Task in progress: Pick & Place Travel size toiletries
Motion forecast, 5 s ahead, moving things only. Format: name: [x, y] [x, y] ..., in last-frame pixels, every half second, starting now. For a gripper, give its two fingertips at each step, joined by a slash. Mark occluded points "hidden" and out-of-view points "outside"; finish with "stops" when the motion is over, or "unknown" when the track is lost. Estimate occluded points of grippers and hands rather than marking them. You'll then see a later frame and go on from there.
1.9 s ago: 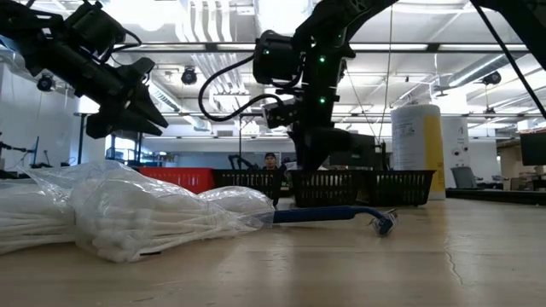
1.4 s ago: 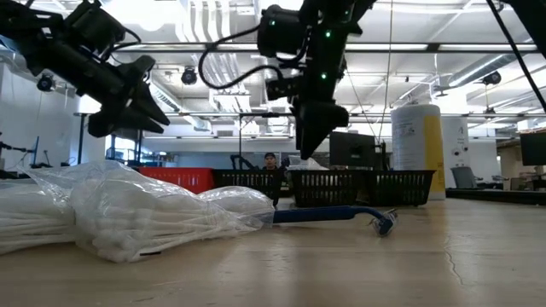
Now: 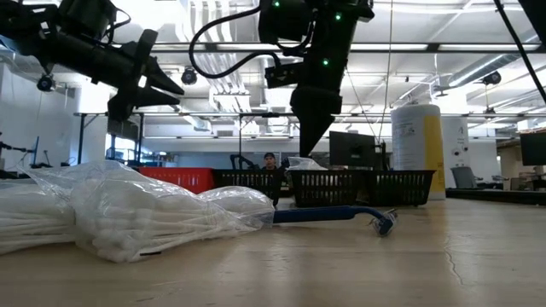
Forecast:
robot's right gripper: [304, 155]/[307, 144] [293, 142]/[297, 134] [293, 139]/[297, 133] [289, 167]/[295, 160] [290, 179]/[295, 173] [279, 140]/[288, 143] [281, 128]/[302, 149] [249, 146]/[295, 175] [232, 172]/[285, 203] [229, 194]/[285, 229] [234, 197]/[261, 215]

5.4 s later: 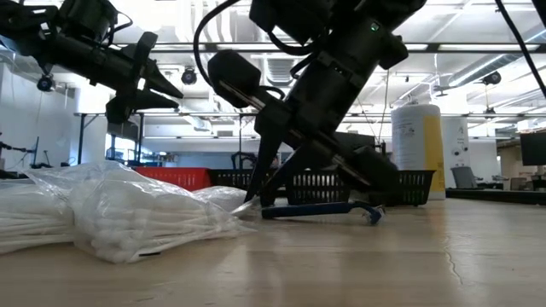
labelled vanity pack bag: [220, 206] [229, 176] [277, 123] [299, 145] [309, 164] [308, 172] [310, 169] [310, 168] [307, 169] [303, 171] [298, 171]
robot's right gripper: [246, 205]/[247, 206] [242, 137]/[242, 137] [280, 90]/[280, 90] [292, 113]/[292, 113] [311, 146]/[311, 146] [325, 165]/[334, 169] [330, 148]/[353, 152] [325, 139]/[331, 141] [313, 172]/[314, 172] [311, 179]/[312, 180] [292, 168]/[298, 169]

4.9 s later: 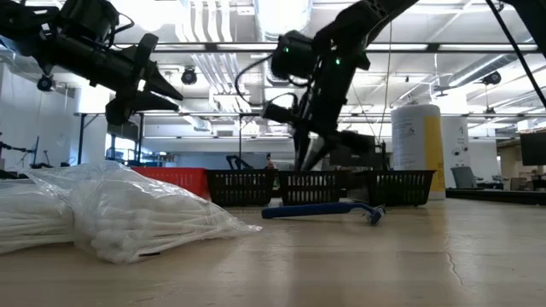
robot's right gripper: [296, 175]/[300, 176] [281, 151]/[299, 157] [257, 128]/[280, 141] [237, 114]/[258, 129] [200, 115]/[233, 142] [116, 124]/[155, 150] [156, 133]/[186, 150] [238, 133]/[251, 144] [314, 137]/[310, 143] [317, 137]/[326, 154] [255, 155]/[292, 195]

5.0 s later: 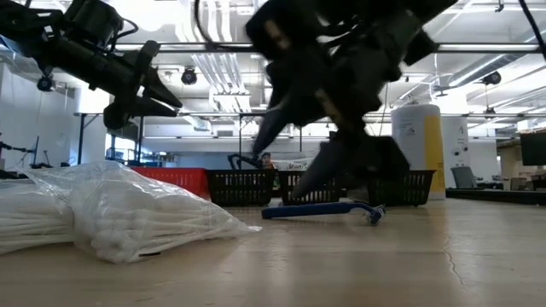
clear bag of cotton swabs: [150, 212] [150, 212] [150, 212] [149, 213] [148, 214] [143, 210] [147, 200] [254, 116] [289, 134] [297, 149] [303, 158]
robot's right gripper: [255, 155]/[292, 195] [191, 146]/[247, 192] [176, 111]/[229, 149] [174, 113]/[240, 149] [135, 184]/[214, 228] [144, 197]/[204, 231] [168, 193]/[172, 195] [276, 93]/[278, 93] [295, 129]/[296, 129] [307, 157]/[309, 157] [311, 178]/[325, 178]

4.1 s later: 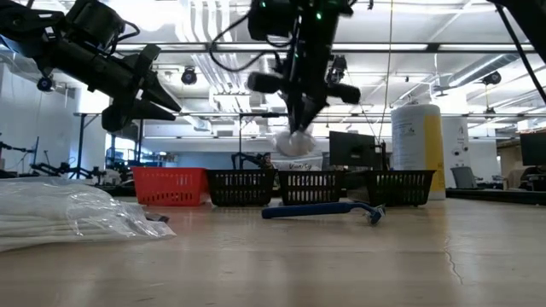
clear bag of cotton swabs: [293, 142] [299, 151] [305, 159] [311, 168] stops
robot's left gripper: [174, 117]/[179, 110] [174, 117]/[179, 110] [174, 117]/[179, 110] [174, 117]/[179, 110] [174, 117]/[179, 110] [174, 117]/[179, 110] [189, 91]/[191, 80] [238, 117]/[244, 108] [277, 152]/[282, 145] [282, 177]/[288, 171] [282, 180]/[289, 174]
robot's right gripper: [295, 136]/[296, 136] [309, 161]/[313, 161] [309, 178]/[326, 178] [301, 167]/[330, 166] [297, 165]/[328, 169] [298, 159]/[308, 161] [291, 140]/[304, 145] [321, 125]/[338, 130] [328, 106]/[343, 110] [325, 112]/[340, 119] [307, 152]/[313, 154]

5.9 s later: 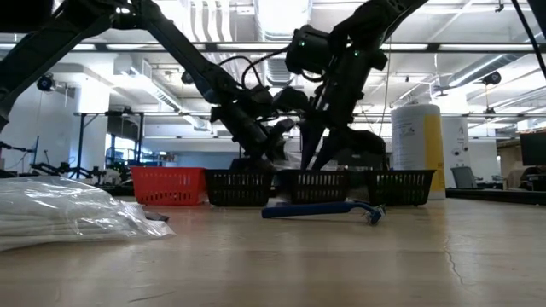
robot's left gripper: [283, 184]/[289, 178] [284, 186]/[290, 180] [285, 187]/[292, 181] [284, 188]/[291, 183] [284, 188]/[291, 182] [282, 186]/[289, 181] [278, 175]/[283, 170] [268, 143]/[273, 138] [249, 107]/[253, 101] [204, 113]/[208, 106] [164, 124]/[168, 116]
robot's right gripper: [303, 171]/[310, 174] [315, 184]/[321, 186] [317, 195]/[324, 198] [307, 187]/[313, 189] [305, 188]/[314, 191] [304, 185]/[315, 189] [308, 179]/[324, 184] [311, 163]/[325, 168] [306, 142]/[320, 148] [278, 122]/[296, 134] [269, 113]/[287, 128]

